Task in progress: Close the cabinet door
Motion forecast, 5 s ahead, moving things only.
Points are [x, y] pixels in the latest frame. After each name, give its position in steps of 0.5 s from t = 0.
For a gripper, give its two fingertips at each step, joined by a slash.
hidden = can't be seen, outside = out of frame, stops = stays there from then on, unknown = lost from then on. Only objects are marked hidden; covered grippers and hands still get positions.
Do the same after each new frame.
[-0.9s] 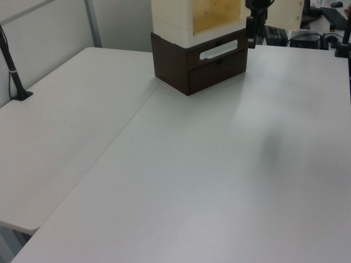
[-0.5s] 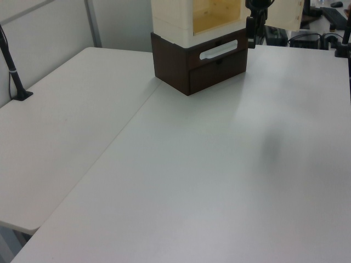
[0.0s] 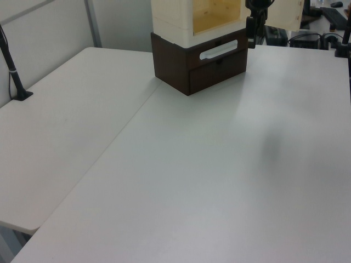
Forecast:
cream cabinet door: [274, 7] [274, 7] [274, 7] [274, 7] [274, 7] [274, 7] [274, 7] [273, 7] [242, 11] [220, 10] [218, 10]
gripper: [259, 37]/[251, 48] [256, 44]/[254, 47] [258, 24]/[258, 24] outside outside outside outside outside outside outside [237, 5]/[237, 5]

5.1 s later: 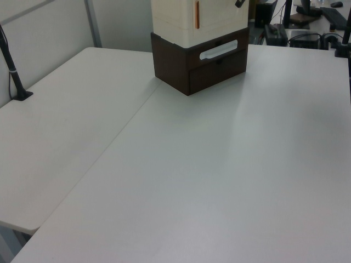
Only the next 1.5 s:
gripper: [236, 7]/[236, 7] [241, 24]/[241, 24] [252, 38]/[252, 38] [257, 39]/[255, 43]

